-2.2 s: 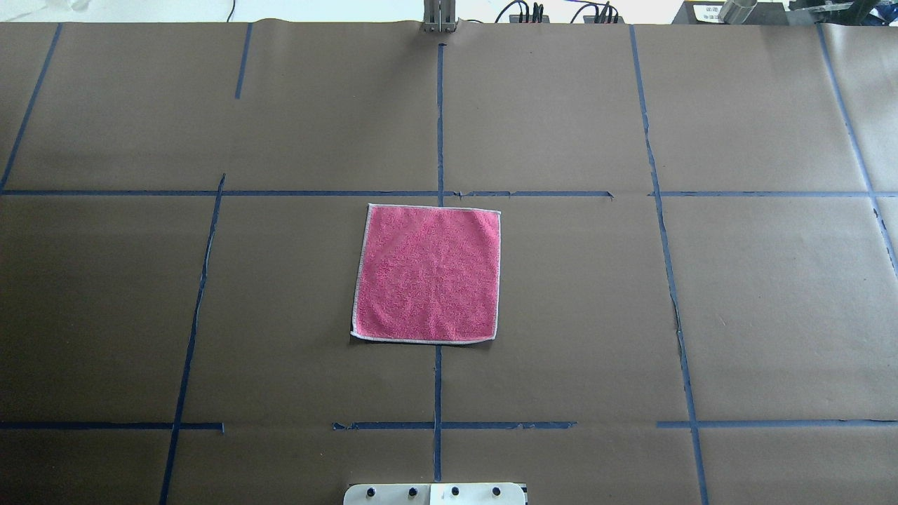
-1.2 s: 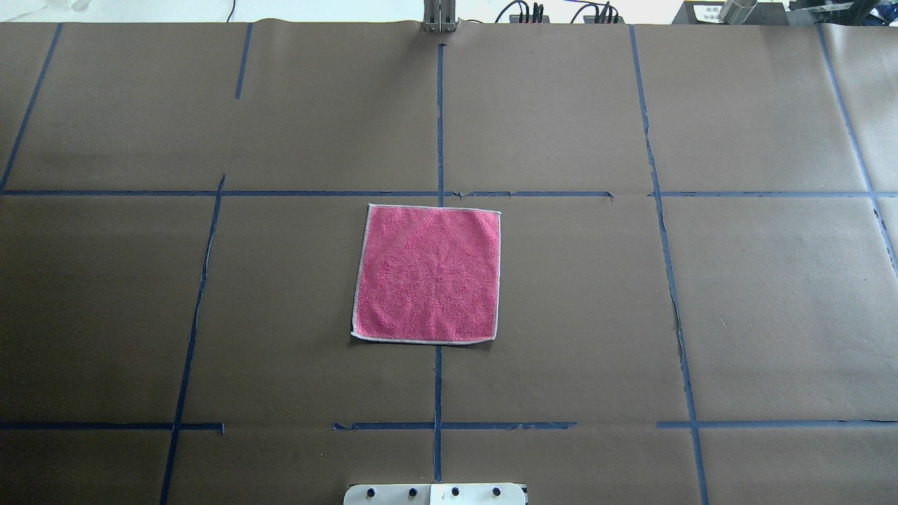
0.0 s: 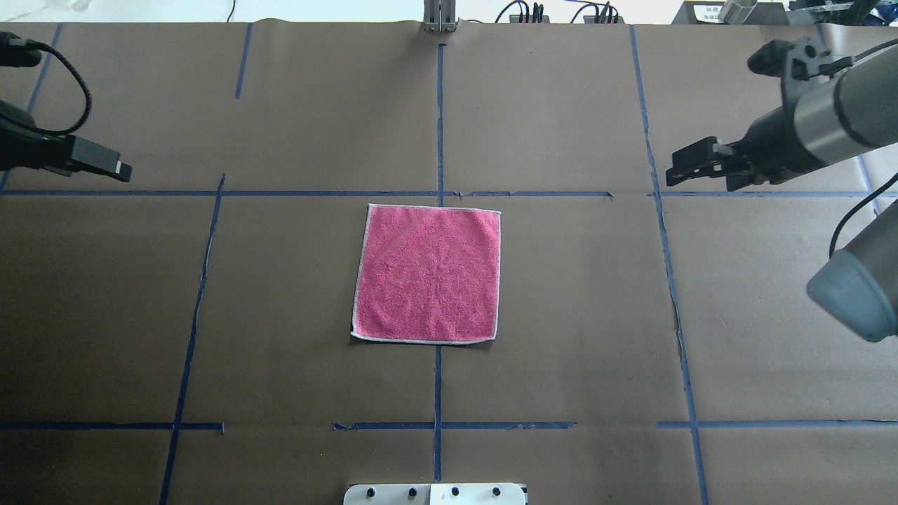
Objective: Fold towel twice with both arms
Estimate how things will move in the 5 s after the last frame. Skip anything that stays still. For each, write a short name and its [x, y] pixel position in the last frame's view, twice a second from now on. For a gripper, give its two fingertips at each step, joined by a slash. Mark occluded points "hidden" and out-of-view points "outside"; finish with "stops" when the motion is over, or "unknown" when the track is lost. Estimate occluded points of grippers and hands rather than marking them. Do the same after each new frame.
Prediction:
robot's left gripper: [78, 172]/[132, 177] [229, 241]/[287, 239] [290, 298]/[346, 295] [314, 306]/[357, 300] [323, 318]/[363, 312] [331, 326]/[365, 321] [337, 338]/[366, 333] [345, 338]/[366, 334] [351, 337]/[359, 335] stops
robot's right gripper: [666, 181]/[722, 185] [554, 233]/[613, 239] [508, 282]/[567, 287] [494, 310]/[544, 318] [490, 317]/[533, 324] [482, 315]/[518, 321] [481, 314]/[515, 320] [481, 314]/[515, 320] [482, 314]/[516, 320] [483, 314]/[514, 319] [475, 319]/[506, 325]

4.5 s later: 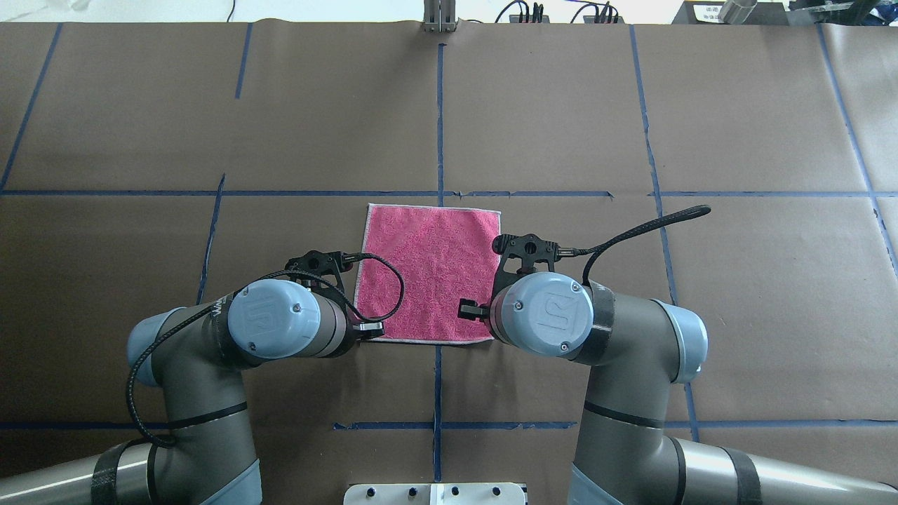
pink and grey towel: [428, 274] [428, 274] [428, 274] [428, 274] [430, 276] [435, 284] [427, 314] [427, 306] stops
robot's left gripper: [354, 336]/[357, 336] [355, 336]/[356, 335] [355, 334]/[356, 334] [355, 333]/[355, 333] [357, 333]/[357, 333] [362, 334]/[363, 334] [349, 345]/[350, 345] [343, 322]/[344, 322] [349, 307]/[350, 307] [353, 300]/[354, 300] [355, 277]/[356, 277]
robot's right gripper: [483, 314]/[513, 319] [474, 320]/[505, 326] [470, 331]/[499, 337] [479, 335]/[496, 338] [487, 334]/[487, 334] [494, 332]/[494, 332] [501, 334]/[502, 334] [505, 334]/[505, 334] [505, 322]/[505, 322] [501, 311]/[501, 311] [498, 277]/[500, 277]

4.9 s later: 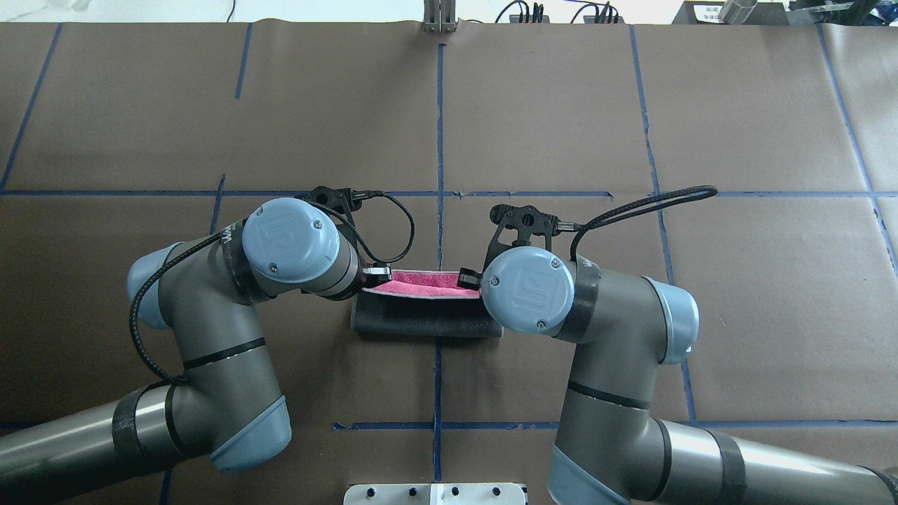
pink and grey towel: [427, 303] [427, 296] [427, 296] [427, 296] [427, 296] [427, 296] [431, 296] [439, 297] [452, 297] [464, 297] [483, 295]
robot's left gripper: [356, 286]/[357, 286] [336, 241]/[367, 238] [322, 234]/[375, 231] [326, 274]/[378, 270] [340, 315]/[381, 309] [343, 322]/[376, 316] [364, 319]/[365, 319] [381, 314]/[382, 314] [417, 305]/[418, 305] [463, 291]/[464, 291] [490, 297]/[490, 297]
robot's right gripper: [498, 288]/[499, 288] [482, 237]/[509, 243] [481, 220]/[534, 227] [529, 223]/[584, 224] [553, 225]/[609, 223] [554, 224]/[610, 223] [554, 224]/[610, 223] [555, 225]/[611, 223] [560, 220]/[615, 219] [586, 210]/[642, 207] [601, 208]/[656, 204]

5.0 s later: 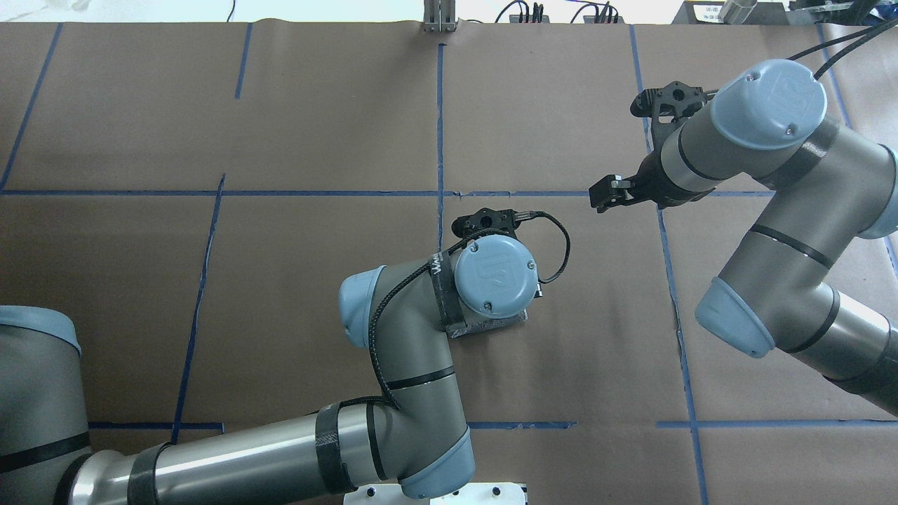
robot's left gripper: [492, 297]/[493, 297] [517, 295]/[518, 295] [516, 287]/[538, 284] [464, 263]/[518, 260] [322, 225]/[379, 235] [129, 167]/[185, 188] outside outside outside outside outside
robot's right gripper: [601, 208]/[656, 204] [602, 207]/[657, 204] [609, 203]/[664, 198] [639, 199]/[694, 192] [712, 202]/[767, 193] [811, 195]/[868, 184] outside outside outside stops

